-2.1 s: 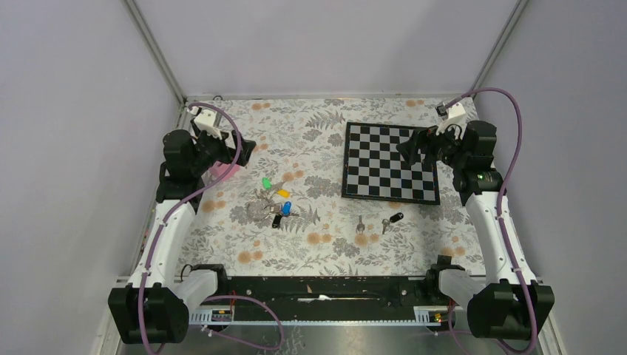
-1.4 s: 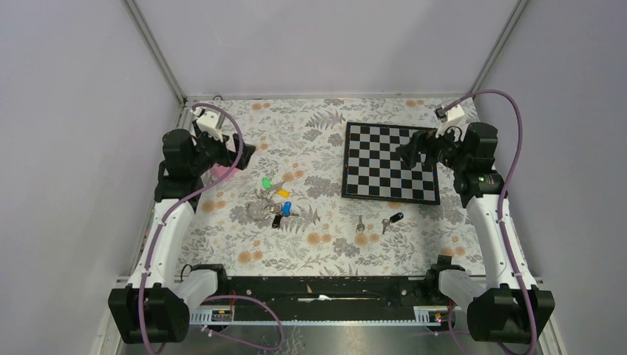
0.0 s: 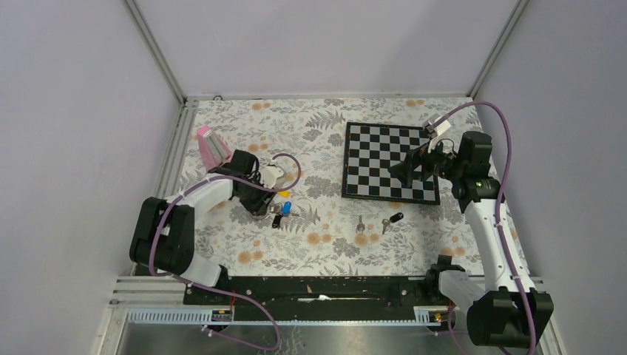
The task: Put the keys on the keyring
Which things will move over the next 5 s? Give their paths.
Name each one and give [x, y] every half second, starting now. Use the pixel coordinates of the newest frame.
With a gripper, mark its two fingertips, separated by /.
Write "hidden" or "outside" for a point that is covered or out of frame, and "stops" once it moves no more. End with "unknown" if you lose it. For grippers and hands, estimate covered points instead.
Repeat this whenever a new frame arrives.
keyring with colored tagged keys: [272, 203] [272, 203] [279, 205] [299, 188] [332, 198] [332, 196] [336, 191] [343, 194] [334, 188] [336, 183] [336, 175]
robot's left gripper: [259, 207]/[265, 213] [263, 206]/[266, 210] [269, 206]/[269, 206] [286, 178]/[287, 179] [319, 187]/[319, 188] [329, 183]/[330, 184] [330, 176]/[330, 176] [330, 176]/[330, 177] [330, 176]/[330, 176] [329, 175]/[330, 178] [316, 158]/[321, 169]
robot's right gripper: [389, 168]/[407, 154] [388, 169]/[407, 155] [387, 171]/[404, 155] [370, 171]/[382, 154] [342, 177]/[345, 159] [338, 177]/[341, 169] [335, 174]/[336, 171] [333, 173]/[334, 172] [333, 172]/[333, 172] [332, 172]/[332, 172] [333, 160]/[333, 160]

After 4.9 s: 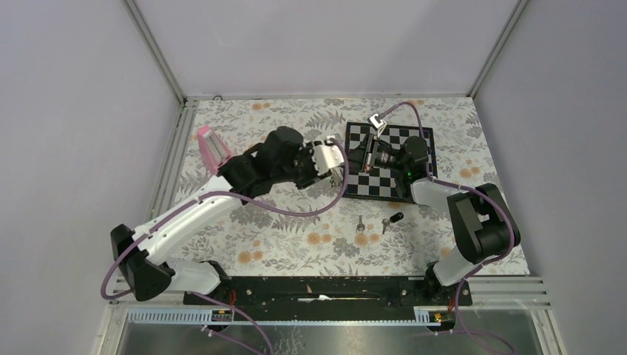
robot's left gripper: [318, 163]/[322, 174] [323, 151]/[327, 162] [326, 149]/[329, 159] [329, 151]/[331, 157] [335, 150]/[335, 152] [333, 150]/[333, 151] [333, 151]/[334, 151] [325, 147]/[328, 160] [325, 143]/[329, 164] [330, 149]/[331, 153] [330, 147]/[331, 154]
robot's right gripper: [333, 162]/[333, 162] [333, 146]/[333, 147] stops

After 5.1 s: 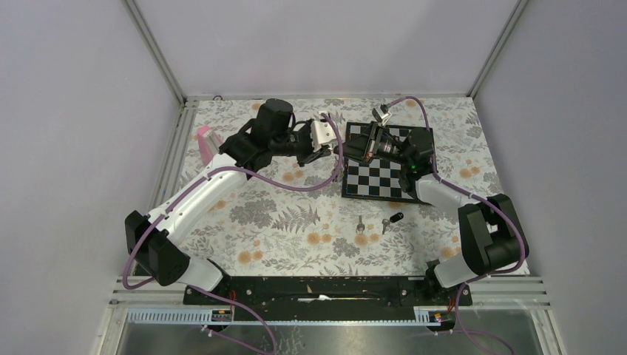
keyring with colored tagged keys: [339, 169] [334, 172] [331, 180] [336, 186] [340, 193] [340, 194] [339, 193] [338, 195] [335, 197] [334, 190] [335, 173]
robot's left gripper: [329, 148]/[330, 153] [328, 154]/[328, 155] [319, 163]/[319, 164] [329, 180]/[329, 180] [332, 184]/[332, 185] [332, 185]/[332, 186] [332, 185]/[332, 185] [331, 184]/[331, 184] [331, 184]/[331, 184] [327, 172]/[329, 181] [327, 140]/[335, 160]
robot's right gripper: [334, 148]/[334, 149] [335, 148]/[335, 151] [342, 170]/[343, 159] [344, 179]/[345, 169] [339, 185]/[339, 178] [338, 182]/[338, 179] [338, 182]/[338, 179] [338, 182]/[338, 178] [336, 181]/[337, 180] [335, 177]/[335, 177] [341, 150]/[341, 150]

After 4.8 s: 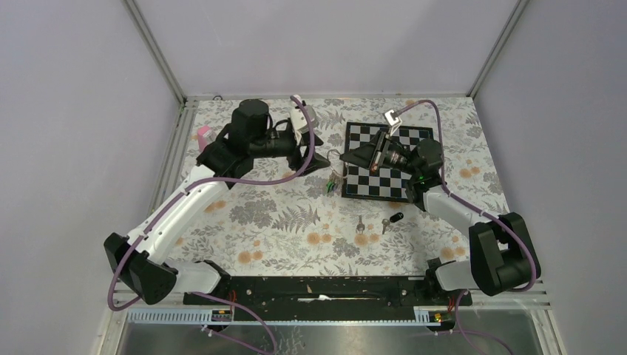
keyring with colored tagged keys: [334, 176] [338, 167] [341, 167] [341, 167] [342, 167] [342, 167] [342, 167] [343, 173] [335, 179] [326, 198] [314, 205]
robot's left gripper: [324, 143]/[330, 162] [334, 136]/[342, 153] [339, 137]/[343, 144] [341, 139]/[343, 144] [342, 139]/[344, 142] [343, 139]/[344, 141] [344, 140]/[344, 140] [341, 148]/[341, 148] [334, 160]/[334, 160] [323, 173]/[323, 173] [314, 192]/[314, 192]
robot's right gripper: [340, 155]/[340, 155] [344, 144]/[343, 145] [344, 143]/[344, 144] [345, 142]/[345, 142] [345, 142]/[345, 143] [345, 142]/[345, 143] [345, 143]/[345, 143] [346, 147]/[346, 148] [347, 172]/[349, 165] [361, 200]/[371, 179] [383, 226]/[394, 205]

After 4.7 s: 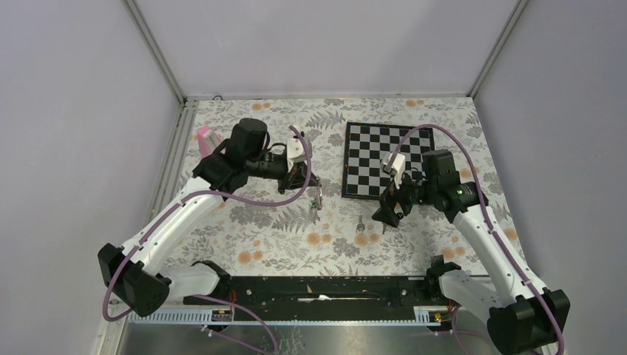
keyring with colored tagged keys: [316, 203] [311, 207] [307, 209] [304, 210] stops
robot's left gripper: [319, 183]/[319, 183] [311, 195]/[311, 196] [307, 194]/[307, 194] [301, 192]/[301, 193] stops
robot's right gripper: [372, 216]/[383, 194] [390, 233]/[399, 215] [390, 230]/[396, 216] [364, 236]/[367, 221] [356, 242]/[358, 226] [358, 232]/[359, 225] [360, 224]/[360, 224] [364, 232]/[365, 230] [367, 232]/[368, 229] stops

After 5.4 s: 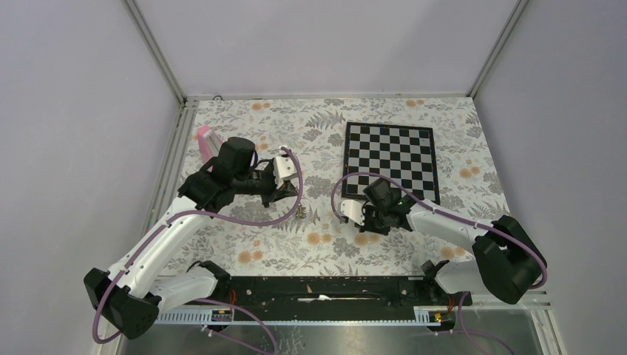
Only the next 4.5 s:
keyring with colored tagged keys: [300, 209] [308, 209] [318, 208] [329, 210] [340, 212] [337, 210] [339, 212] [344, 214] stops
robot's left gripper: [297, 192]/[297, 193] [303, 193]/[303, 194] [320, 188]/[320, 188] [329, 189]/[329, 189] [339, 189]/[339, 189] stops
robot's right gripper: [371, 228]/[371, 228] [365, 219]/[365, 219] [343, 189]/[343, 189] stops

